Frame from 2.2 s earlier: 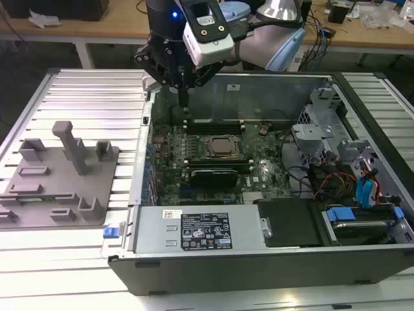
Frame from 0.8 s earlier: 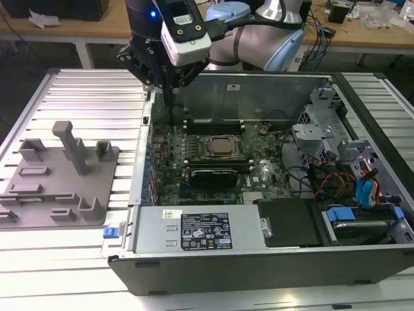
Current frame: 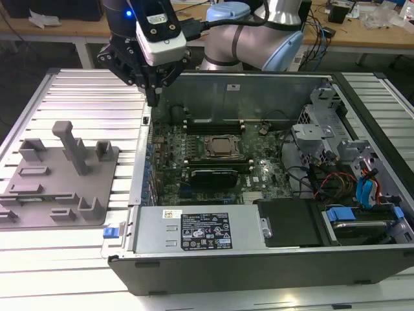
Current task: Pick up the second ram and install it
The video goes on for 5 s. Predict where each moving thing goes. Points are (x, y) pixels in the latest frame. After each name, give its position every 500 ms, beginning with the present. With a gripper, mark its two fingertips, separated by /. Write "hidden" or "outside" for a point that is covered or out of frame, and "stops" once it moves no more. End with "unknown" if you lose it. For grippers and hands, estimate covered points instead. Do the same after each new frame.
gripper: (149, 113)/(149, 113) (137, 113)/(137, 113) (127, 113)/(127, 113) (118, 113)/(118, 113) (101, 116)/(101, 116) (77, 120)/(77, 120) (61, 123)/(61, 123) (48, 128)/(48, 128) (38, 135)/(38, 135) (29, 140)/(29, 140) (22, 146)/(22, 146)

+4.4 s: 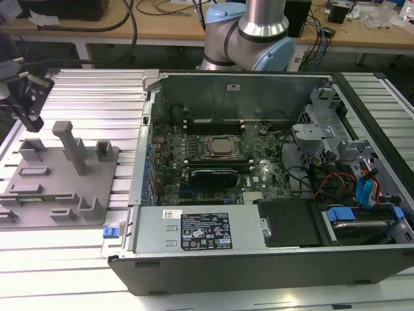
gripper: (31, 139)/(31, 139) (23, 145)/(23, 145) (17, 154)/(17, 154) (11, 163)/(11, 163) (7, 168)/(7, 168) stops

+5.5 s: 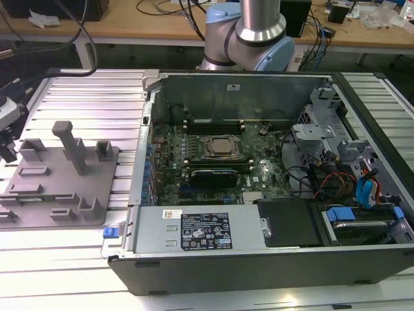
gripper: (5, 170)/(5, 170) (5, 171)/(5, 171) (4, 172)/(4, 172) (4, 173)/(4, 173) (4, 175)/(4, 175) (4, 176)/(4, 176) (4, 178)/(4, 178) (5, 179)/(5, 179) (9, 185)/(9, 185) (12, 191)/(12, 191) (14, 193)/(14, 193)

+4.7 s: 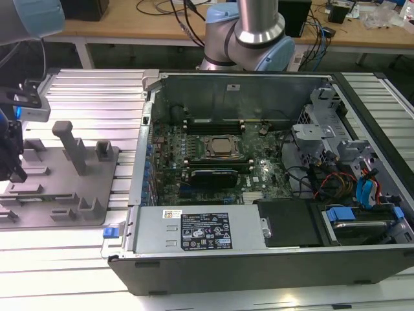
gripper: (13, 192)/(13, 192) (14, 194)/(14, 194) (17, 199)/(17, 199) (18, 201)/(18, 201) (19, 198)/(17, 203) (21, 196)/(17, 207) (25, 201)/(21, 213) (25, 203)/(22, 213) (24, 205)/(22, 212) (24, 207)/(23, 210) (23, 209)/(23, 209)

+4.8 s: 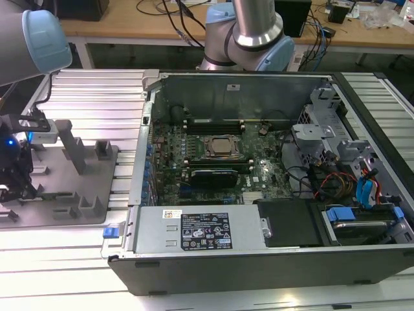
green RAM stick: (37, 197) (36, 196) (35, 196) (29, 188) (22, 178) (15, 169) (9, 159) (4, 144) (0, 125) (0, 114) (6, 111)
gripper: (23, 209)/(23, 209) (23, 209)/(23, 209) (22, 207)/(22, 207) (20, 206)/(20, 206) (13, 197)/(13, 197) (4, 186)/(4, 186) outside outside outside outside outside

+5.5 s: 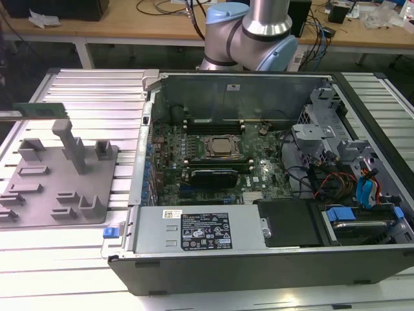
green RAM stick: (16, 111) (65, 111) (103, 111) (131, 111) (154, 111) (178, 111) (202, 111) (214, 107) (219, 101) (223, 97) (225, 95)
gripper: (4, 118)/(4, 118) (40, 118)/(40, 118) (88, 117)/(88, 117) (123, 117)/(123, 117) (140, 117)/(140, 117) (166, 116)/(166, 116) (188, 116)/(188, 116) (208, 113)/(208, 113) (211, 105)/(211, 105) (215, 101)/(215, 101) (218, 100)/(218, 100)

